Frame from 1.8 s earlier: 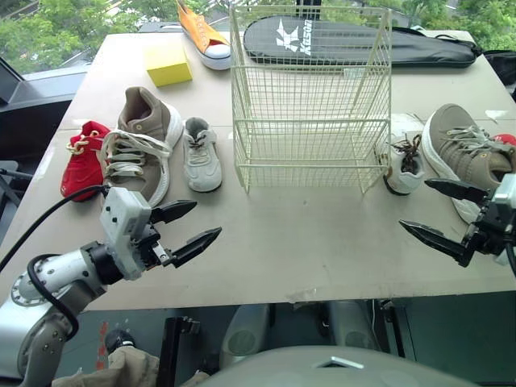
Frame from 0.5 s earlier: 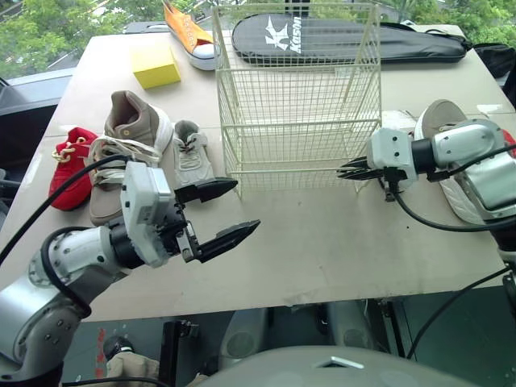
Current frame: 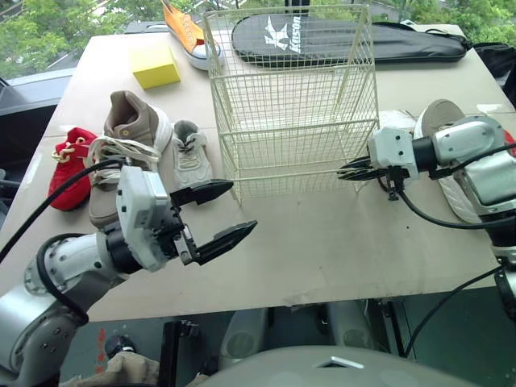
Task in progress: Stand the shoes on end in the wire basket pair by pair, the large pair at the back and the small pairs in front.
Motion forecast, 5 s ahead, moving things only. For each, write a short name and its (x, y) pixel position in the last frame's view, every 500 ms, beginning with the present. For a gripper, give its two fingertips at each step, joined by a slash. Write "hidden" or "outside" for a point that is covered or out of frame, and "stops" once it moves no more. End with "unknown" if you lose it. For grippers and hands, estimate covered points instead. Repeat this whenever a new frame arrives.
large taupe sneaker: (468, 161) (475, 166) (475, 165) (471, 162) (466, 156) (486, 124) (476, 35) (404, 79) (371, 102) (351, 112) (329, 86)
large taupe sneaker: (129, 158) (136, 152) (138, 152) (136, 154) (133, 156) (135, 154) (132, 157) (131, 156) stops
left gripper: (234, 183)/(257, 222) (258, 177)/(276, 221) (294, 169)/(305, 215) (318, 164)/(324, 210) (312, 166)/(320, 210) (317, 144)/(325, 187) (308, 73)/(316, 104) (295, 36)/(293, 72) (294, 49)/(291, 78) (295, 72)/(295, 88) (288, 57)/(290, 67)
right gripper: (339, 168)/(336, 177) (408, 121)/(384, 159) (476, 137)/(452, 179) (514, 170)/(495, 201) (514, 163)/(484, 188) (514, 152)/(503, 180) outside outside outside (482, 4)/(448, 60) (488, 9)/(465, 67)

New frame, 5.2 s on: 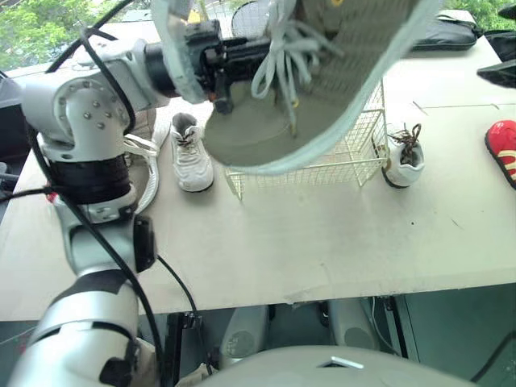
large taupe sneaker: (320, 66) (302, 39) (300, 42) (308, 47) (321, 15) (321, 5) (320, 15) (312, 37) (308, 39) (305, 47) (302, 51)
large taupe sneaker: (129, 154) (131, 152) (123, 157) (121, 158) (114, 162) (116, 161) (116, 161) (115, 162) (116, 161) (120, 158) (120, 159)
small white shoe with brown laces: (399, 155) (401, 156) (393, 152) (392, 152) (387, 151) (389, 152) stops
small white shoe with white laces: (191, 153) (195, 153) (189, 156) (186, 156) (181, 159) (183, 159) (183, 158) (182, 159) (184, 158) stops
cream wire basket: (295, 96) (298, 96) (291, 95) (289, 95) stops
left gripper: (284, 42)/(285, 50) (272, 10)/(279, 19) (272, 8)/(280, 19) (267, 40)/(283, 56) (214, 86)/(231, 100) (205, 94)/(226, 117) (198, 84)/(222, 107) (205, 79)/(231, 100) (190, 70)/(215, 86) (150, 67)/(172, 71) (124, 118)/(139, 119)
right gripper: (492, 13)/(476, 73) (359, 42)/(345, 46) (338, 10)/(331, 19) (344, 22)/(336, 29) (364, 0)/(358, 0) (363, 0)/(357, 0) (352, 3)/(345, 5) (344, 14)/(333, 29) (349, 26)/(338, 53) (362, 69)/(352, 123) (356, 90)/(351, 162)

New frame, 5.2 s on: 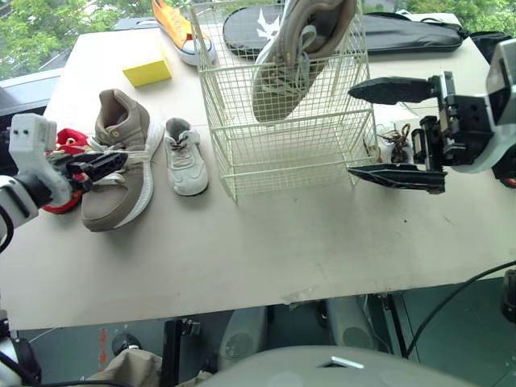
large taupe sneaker: (301, 52) (300, 53) (301, 55) (309, 56) (316, 56) (318, 56) (313, 55) (326, 54) (322, 55) stops
large taupe sneaker: (119, 160) (118, 161) (120, 161) (129, 159) (138, 156) (139, 143) (127, 115) (171, 6) (262, 2) (261, 12) (258, 17)
small white shoe with brown laces: (390, 154) (389, 155) (389, 156) (394, 158) (399, 159) (399, 160) (394, 159) (405, 161) stops
small white shoe with white laces: (185, 157) (185, 159) (185, 159) (192, 158) (198, 157) (201, 155) (198, 153) (206, 150) stops
cream wire basket: (285, 97) (285, 98) (285, 99) (292, 100) (300, 100) (301, 101) (294, 100) (309, 98) (306, 99) stops
left gripper: (118, 153)/(128, 156) outside outside outside outside (126, 154)/(132, 156) (108, 131)/(114, 134) (145, 0)/(152, 0) (244, 0)/(255, 0) (251, 0)/(263, 1) (249, 8)/(261, 8)
right gripper: (347, 92)/(347, 169) (343, 109)/(344, 188) (343, 124)/(344, 204) (355, 124)/(355, 207) (367, 125)/(365, 211) (375, 121)/(371, 208) (374, 110)/(370, 196) (376, 73)/(364, 144) (413, 56)/(386, 129) (452, 35)/(416, 99) (472, 29)/(432, 92)

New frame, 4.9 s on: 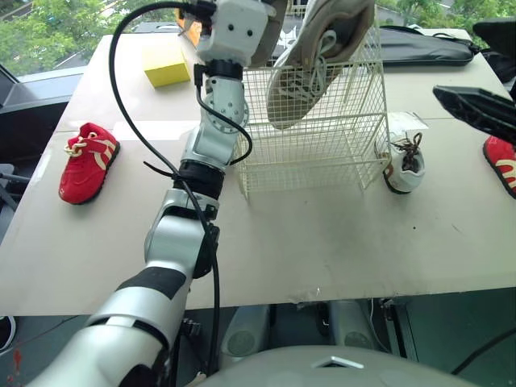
large taupe sneaker: (318, 57) (329, 59) (328, 59) (329, 58) (329, 57) (330, 57) (337, 59) (348, 62) (352, 62) (339, 59) (342, 59)
large taupe sneaker: (256, 12) (266, 38) (263, 39) (269, 39) (272, 38) (269, 37) (268, 41) (271, 47) (274, 49) (263, 47) (265, 47)
small white shoe with brown laces: (401, 161) (404, 164) (403, 164) (404, 164) (405, 164) (406, 164) (408, 166) (411, 169) (413, 170) (404, 165) (407, 165)
small white shoe with white laces: (205, 152) (214, 155) (212, 155) (211, 154) (210, 154) (210, 154) (214, 154) (220, 154) (221, 155) (212, 155) (214, 155)
cream wire basket: (303, 100) (310, 105) (308, 105) (309, 105) (309, 104) (309, 104) (313, 105) (319, 108) (320, 108) (309, 105) (312, 104)
left gripper: (250, 0)/(261, 0) (245, 39)/(260, 41) (227, 47)/(263, 60) (233, 33)/(275, 57) (240, 8)/(279, 27) (233, 2)/(261, 15) (234, 21)/(252, 31) (241, 45)/(256, 52) (243, 57)/(260, 67) (243, 104)/(269, 123) (298, 191)/(306, 237)
right gripper: (472, 27)/(433, 90) (469, 37)/(430, 100) (459, 45)/(422, 108) (450, 46)/(415, 107) (444, 49)/(411, 109) (446, 56)/(410, 116) (435, 85)/(398, 142) (419, 117)/(383, 166) (429, 98)/(388, 145) (433, 108)/(392, 153) (482, 174)/(439, 199)

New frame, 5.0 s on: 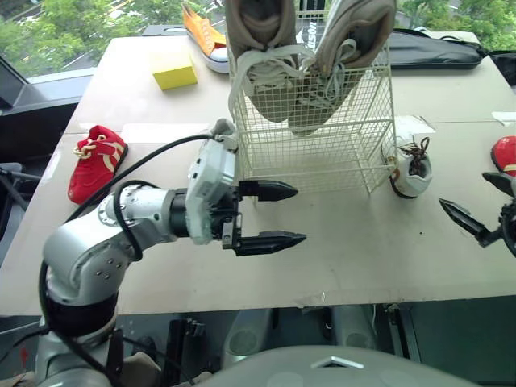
large taupe sneaker: (342, 59) (337, 59) (336, 59) (335, 60) (331, 55) (326, 51) (329, 51) (328, 47) (328, 50) (340, 48) (336, 47)
large taupe sneaker: (265, 47) (259, 47) (257, 47) (256, 47) (250, 45) (245, 44) (246, 41) (239, 39) (241, 39) (253, 38) (249, 37)
small white shoe with brown laces: (407, 165) (405, 164) (404, 164) (403, 164) (428, 153) (452, 142) (395, 192) (332, 190) (312, 182) (290, 106) (301, 110)
small white shoe with white laces: (214, 155) (210, 156) (208, 157) (206, 157) (202, 159) (198, 160) (199, 158) (194, 156) (196, 156) (205, 152) (203, 153)
cream wire basket: (312, 104) (307, 105) (306, 105) (306, 105) (300, 103) (295, 102) (297, 99) (293, 97) (295, 97) (306, 96) (303, 95)
left gripper: (298, 191)/(306, 237) (339, 171)/(344, 218) (326, 165)/(333, 210) (313, 160)/(322, 202) (310, 130)/(317, 167) (306, 100)/(313, 131) (310, 123)/(301, 151) (326, 157)/(318, 184) (303, 166)/(306, 181) (267, 107)/(281, 118) (276, 110)/(291, 124)
right gripper: (482, 174)/(439, 199) outside outside (418, 179)/(385, 188) (458, 161)/(427, 185) (498, 142)/(470, 181) (433, 158)/(443, 213) (357, 141)/(387, 192) (329, 128)/(366, 185) (335, 106)/(331, 142) (323, 117)/(311, 138)

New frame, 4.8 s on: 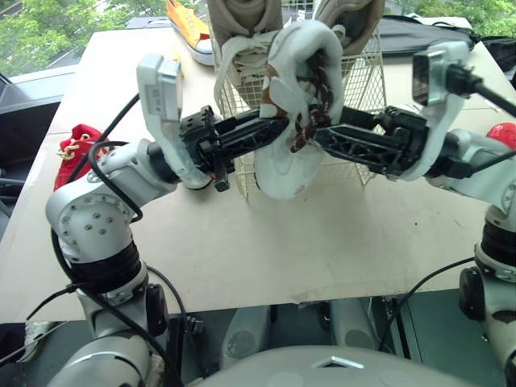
large taupe sneaker: (337, 47) (335, 47) (325, 51) (323, 52) (324, 51) (326, 51) (330, 51) (339, 52) (341, 52) (337, 51) (336, 51)
large taupe sneaker: (250, 37) (248, 37) (248, 39) (241, 41) (241, 40) (244, 40) (248, 40) (260, 40) (263, 40) (258, 40) (258, 40)
small white shoe with brown laces: (298, 109) (304, 113) (367, 43) (349, 74) (340, 90) (342, 92) (344, 93) (352, 94) (354, 94) (350, 94) (350, 95)
small white shoe with white laces: (204, 152) (202, 153) (200, 152) (195, 155) (194, 155) (196, 154) (201, 153) (211, 148) (215, 143) (213, 143) (206, 146)
cream wire basket: (304, 95) (302, 95) (298, 95) (292, 96) (293, 95) (296, 94) (299, 94) (308, 94) (311, 94) (307, 94) (306, 94)
left gripper: (274, 110)/(289, 121) (280, 110)/(295, 127) (255, 152)/(269, 180) (248, 150)/(265, 179) (246, 145)/(264, 173) (244, 139)/(260, 164) (152, 158)/(175, 160) (186, 173)/(207, 178) (192, 165)/(219, 173) (191, 163)/(220, 169) (180, 164)/(196, 164)
right gripper: (326, 110)/(313, 135) (319, 129)/(309, 142) (378, 52)/(368, 66) (362, 69)/(353, 92) (359, 73)/(350, 107) (370, 65)/(360, 110) (408, 81)/(385, 134) (373, 130)/(356, 183) (379, 128)/(360, 181) (384, 129)/(364, 182) (380, 121)/(357, 173)

